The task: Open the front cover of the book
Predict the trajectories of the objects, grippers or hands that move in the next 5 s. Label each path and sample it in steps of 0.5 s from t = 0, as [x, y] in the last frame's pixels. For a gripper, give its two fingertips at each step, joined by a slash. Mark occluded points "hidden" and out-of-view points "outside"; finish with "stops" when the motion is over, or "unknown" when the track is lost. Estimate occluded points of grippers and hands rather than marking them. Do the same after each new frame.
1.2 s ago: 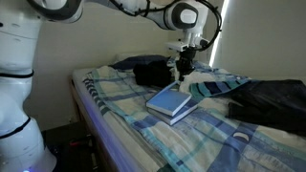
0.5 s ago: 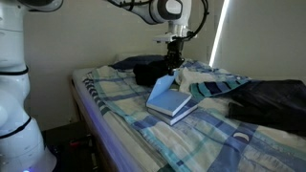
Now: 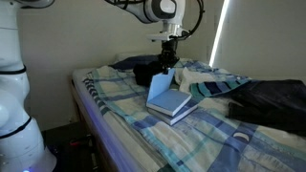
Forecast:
gripper: [166, 74]/[165, 74] [161, 73]/[161, 73] [161, 73]/[160, 73] [160, 74]/[159, 74] [155, 73]/[154, 73] [150, 73]/[149, 73] [147, 76]/[147, 76] [144, 81]/[144, 80] [142, 81]/[142, 81] [142, 82]/[141, 82] [138, 81]/[137, 81]

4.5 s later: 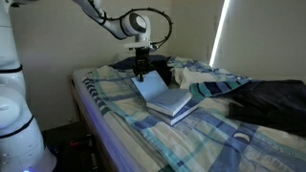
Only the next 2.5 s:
gripper: [142, 82]/[141, 82] [138, 82]/[137, 82] [138, 80]/[138, 80] [143, 73]/[142, 73] [146, 67]/[145, 67] [150, 66]/[143, 67]

